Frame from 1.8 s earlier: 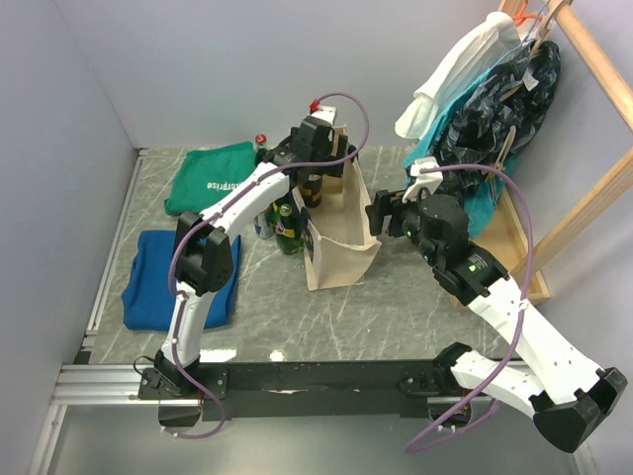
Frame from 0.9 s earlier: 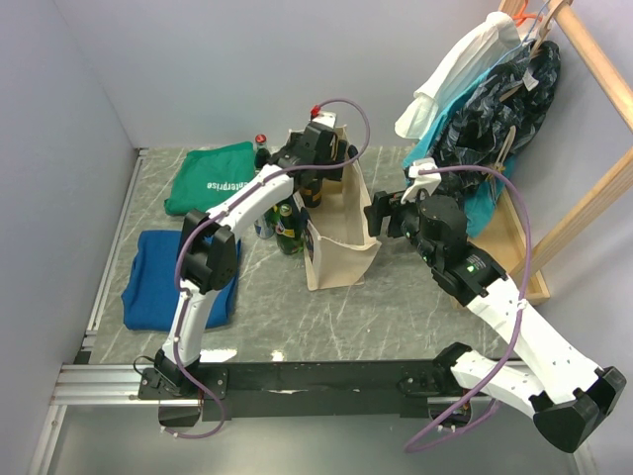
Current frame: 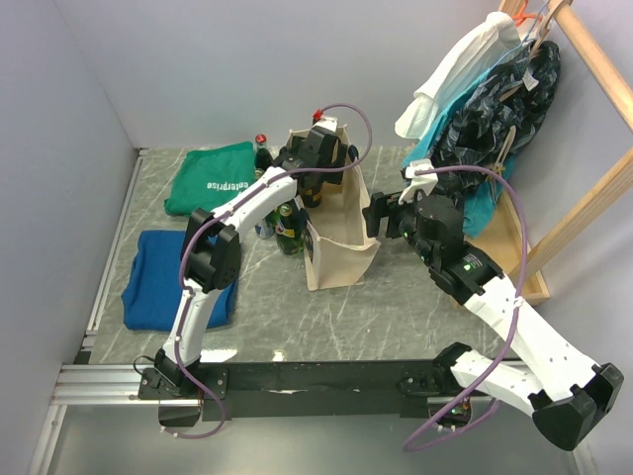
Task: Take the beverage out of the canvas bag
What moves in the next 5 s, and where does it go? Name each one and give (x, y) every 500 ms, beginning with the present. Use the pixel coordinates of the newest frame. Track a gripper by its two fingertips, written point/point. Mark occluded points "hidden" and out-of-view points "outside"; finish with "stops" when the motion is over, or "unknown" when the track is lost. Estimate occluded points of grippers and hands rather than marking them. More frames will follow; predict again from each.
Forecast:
black and yellow can: (312, 189) (312, 189) (312, 189) (312, 189) (312, 189) (312, 189) (315, 189) (320, 191) (325, 195) stops
robot's left gripper: (303, 168)/(333, 174) (303, 170)/(334, 176) (304, 171)/(332, 176) (303, 172)/(333, 178) (305, 173)/(327, 177) (306, 173)/(325, 176) (310, 173)/(328, 177) (315, 175)/(333, 181) (319, 179)/(338, 186) stops

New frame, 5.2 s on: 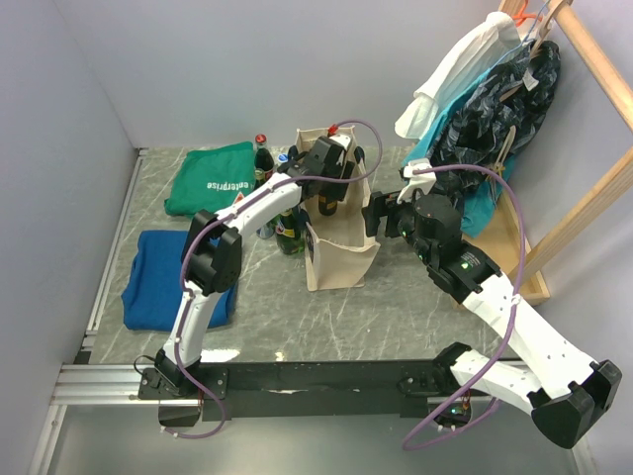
robot's left gripper: (319, 185)/(341, 193) (323, 186)/(339, 192) (319, 186)/(342, 193) (320, 184)/(344, 191) (322, 183)/(343, 189) (323, 183)/(341, 189) (323, 183)/(341, 189) (324, 182)/(342, 188) (324, 179)/(342, 185) (323, 172)/(343, 178) (325, 178)/(344, 184)

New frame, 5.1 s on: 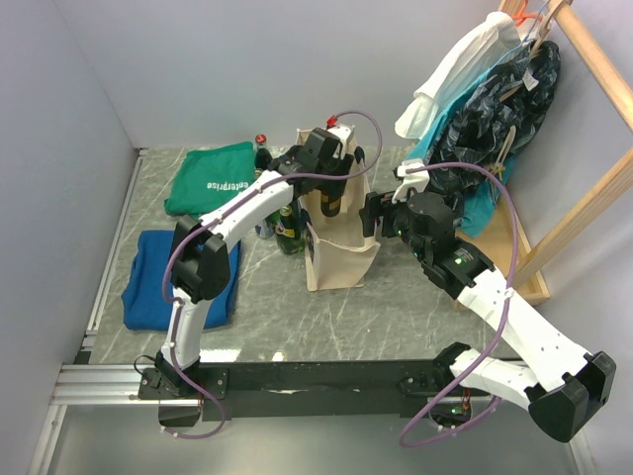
black and yellow can: (331, 196) (332, 193) (334, 191) (332, 188) (326, 183) (319, 178) (307, 177) (287, 183) (268, 188) (255, 201) (253, 209)
robot's left gripper: (325, 180)/(344, 187) (326, 173)/(345, 181) (327, 176)/(347, 185) (323, 169)/(343, 178) (316, 165)/(337, 174) (304, 155)/(326, 165) (290, 155)/(313, 165) (273, 163)/(297, 172) (249, 163)/(275, 170) (236, 181)/(262, 185) (237, 191)/(262, 193)

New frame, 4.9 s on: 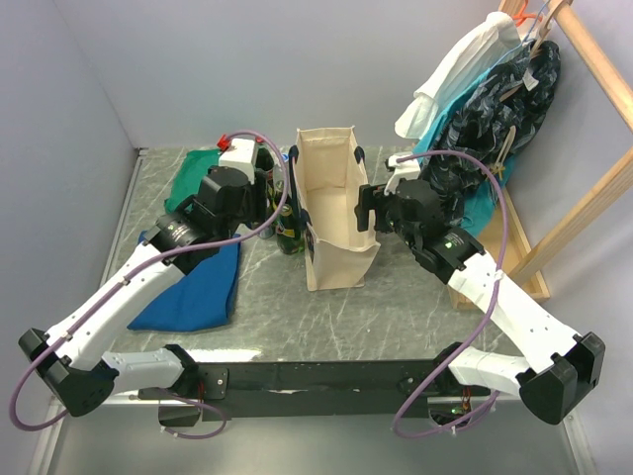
black and yellow can: (255, 209) (246, 208) (257, 207) (261, 214) (261, 221) (263, 222) (265, 223) (265, 227) (265, 233) stops
robot's left gripper: (238, 194)/(263, 197) (229, 194)/(253, 195) (240, 194)/(264, 195) (243, 200)/(265, 201) (243, 210)/(266, 211) (245, 211)/(267, 212) (246, 210)/(268, 211) (248, 216)/(269, 218) (248, 221)/(270, 223) (251, 224)/(272, 225) (252, 226)/(273, 227)

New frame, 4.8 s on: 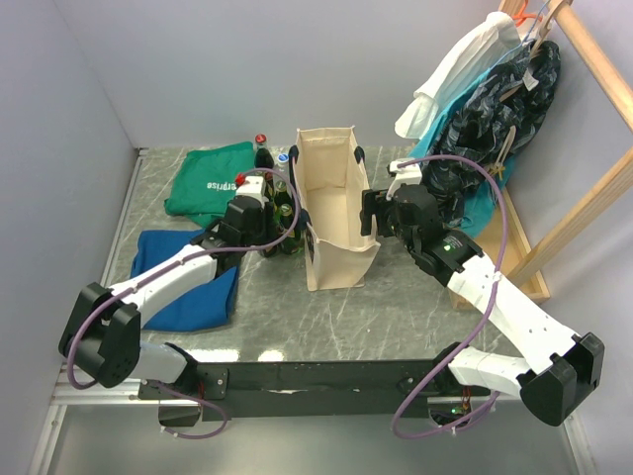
robot's left gripper: (252, 226)/(272, 227) (252, 226)/(273, 227) (252, 226)/(273, 227) (252, 226)/(273, 227) (252, 226)/(273, 227) (251, 226)/(273, 227) (248, 223)/(277, 224) (246, 213)/(276, 214) (252, 199)/(286, 203) (231, 176)/(265, 177) (207, 159)/(238, 155)
robot's right gripper: (362, 213)/(394, 208) (362, 213)/(394, 208) (360, 214)/(393, 209) (360, 214)/(392, 209) (360, 214)/(392, 209) (360, 214)/(392, 209) (360, 214)/(392, 209) (360, 214)/(392, 209) (360, 214)/(392, 209) (362, 213)/(395, 208) (382, 200)/(419, 200)

